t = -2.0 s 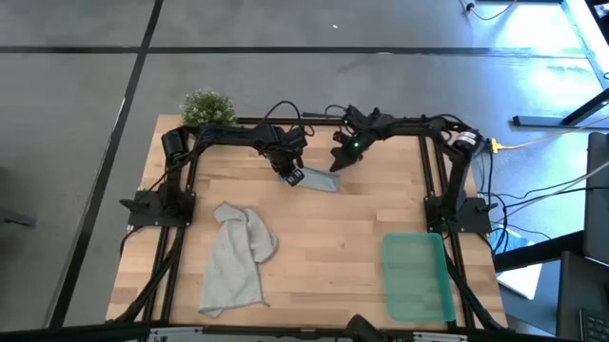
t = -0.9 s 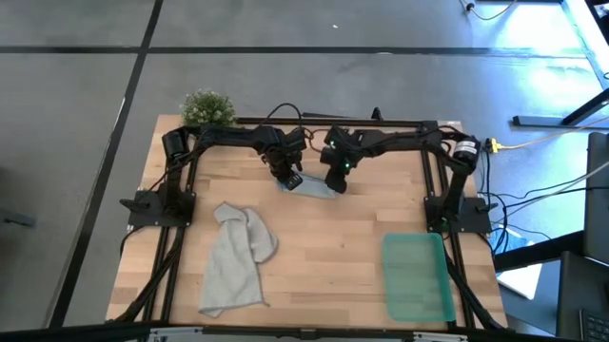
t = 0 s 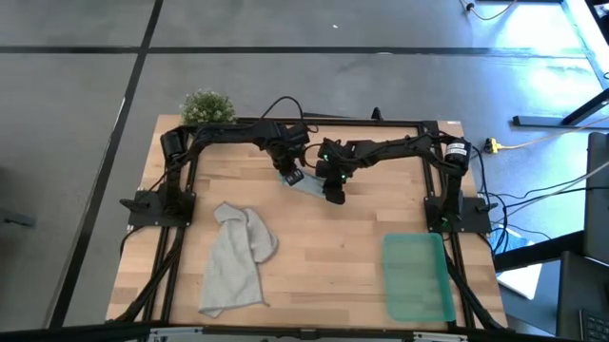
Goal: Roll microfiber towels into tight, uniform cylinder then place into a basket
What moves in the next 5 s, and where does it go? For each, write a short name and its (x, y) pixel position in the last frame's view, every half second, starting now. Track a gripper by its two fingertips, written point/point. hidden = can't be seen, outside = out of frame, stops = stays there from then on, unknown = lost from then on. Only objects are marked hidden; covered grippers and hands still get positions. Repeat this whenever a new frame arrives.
robot's left gripper: (290, 175)/(290, 175) (288, 169)/(289, 170) (287, 162)/(289, 165) (289, 151)/(291, 156) (284, 178)/(286, 183) (284, 184)/(286, 189) (288, 182)/(289, 186) (285, 182)/(286, 186) (281, 183)/(282, 188) (269, 180)/(270, 185) (266, 183)/(268, 189)
robot's right gripper: (325, 194)/(325, 189) (325, 194)/(325, 190) (325, 194)/(326, 190) (325, 195)/(325, 190) (325, 193)/(325, 189) (321, 188)/(322, 184) (330, 183)/(330, 179) (338, 179)/(338, 175) (334, 187)/(333, 180) (328, 189)/(327, 178) (324, 188)/(323, 176)

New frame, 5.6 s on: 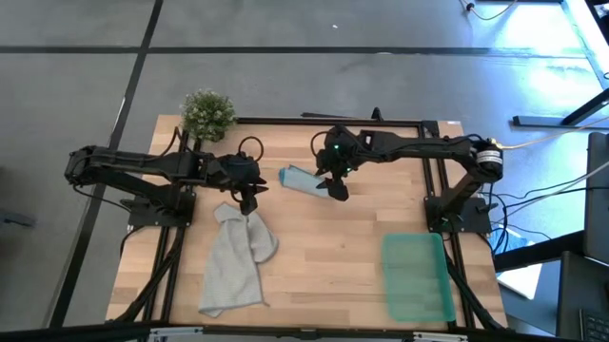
light blue rolled towel: (309, 181) (309, 181) (309, 182) (309, 182) (306, 181) (306, 178) (306, 177) (316, 171) (336, 170) (385, 190) (424, 239)
robot's right gripper: (317, 189)/(316, 177) (310, 194)/(309, 181) (309, 191)/(310, 172) (310, 192)/(311, 172) (307, 193)/(308, 173) (306, 191)/(308, 175) (307, 187)/(308, 186) (309, 183)/(310, 181) (329, 175)/(330, 173) (378, 197)/(380, 196) (415, 246)/(417, 245)

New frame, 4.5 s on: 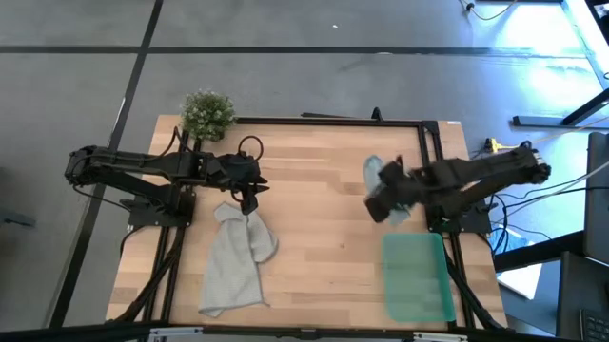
light blue rolled towel: (385, 190) (424, 239) (430, 275) (427, 276) (427, 278) stops
robot's right gripper: (378, 197)/(380, 196) (415, 246)/(417, 245) (425, 278)/(428, 277) (425, 276)/(427, 275) (422, 281)/(428, 278) (423, 285)/(434, 279) (425, 281)/(438, 277) (407, 264)/(419, 260) (400, 253)/(411, 248) (406, 254)/(419, 249) (422, 254)/(435, 249)

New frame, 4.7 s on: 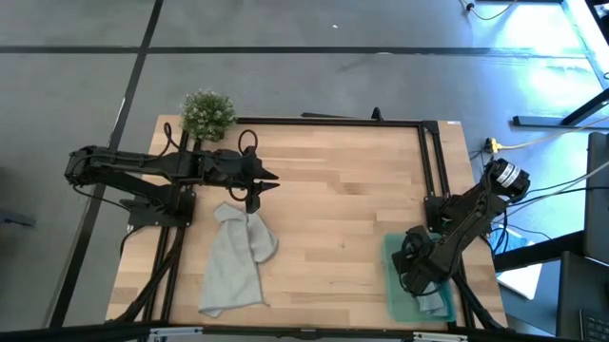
grey microfiber towel: (237, 260) (237, 260) (237, 260) (237, 260) (241, 261) (254, 250) (267, 232) stops
robot's left gripper: (278, 179)/(279, 184) (278, 178)/(279, 184) (252, 200)/(254, 204) (236, 227)/(240, 229) (233, 229)/(238, 231) (269, 220)/(272, 223) (283, 190)/(286, 192) (262, 177)/(266, 179) (273, 179)/(277, 180) stops
robot's right gripper: (413, 252)/(426, 248) (417, 254)/(431, 249) (400, 231)/(411, 225) (398, 216)/(407, 209) (397, 212)/(406, 206) (397, 212)/(406, 205) (393, 210)/(402, 201) (384, 206)/(392, 197) stops

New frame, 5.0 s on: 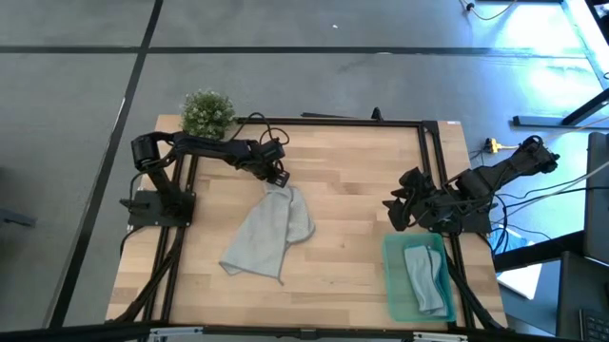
robot's left gripper: (273, 177)/(277, 179) (272, 178)/(276, 180) (273, 179)/(273, 179) (273, 186)/(273, 186) (256, 207)/(256, 207) (259, 215)/(259, 215) (260, 216)/(260, 216) (262, 215)/(262, 215) (255, 209)/(255, 209) (247, 196)/(247, 196) (237, 182)/(237, 182)
robot's right gripper: (383, 203)/(391, 194) (383, 203)/(391, 194) (382, 203)/(390, 194) (365, 196)/(372, 185) (332, 198)/(337, 186) (292, 203)/(289, 189) (275, 203)/(269, 191) (276, 208)/(269, 197) (290, 214)/(283, 205) (298, 221)/(290, 212) (300, 221)/(293, 211)

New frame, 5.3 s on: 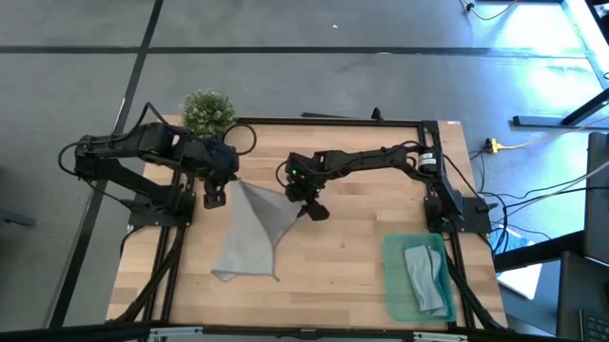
grey microfiber towel: (254, 227) (256, 222) (284, 181) (296, 142) (313, 126) (314, 159) (310, 180) (307, 153) (310, 133) (315, 173) (314, 199)
robot's left gripper: (235, 179)/(235, 179) (234, 180)/(234, 180) (235, 154)/(235, 154) (245, 111)/(245, 111) (266, 98)/(266, 98) (269, 159)/(269, 159) (268, 153)/(268, 153) (260, 117)/(260, 117) (268, 110)/(268, 110) (271, 171)/(271, 171) (268, 224)/(268, 224)
robot's right gripper: (298, 217)/(292, 209) (295, 201)/(295, 201) (316, 155)/(316, 155) (338, 107)/(338, 107) (349, 89)/(349, 88) (350, 148)/(350, 148) (351, 145)/(351, 144) (345, 114)/(345, 114) (358, 106)/(358, 106) (364, 169)/(364, 169) (359, 214)/(359, 214)

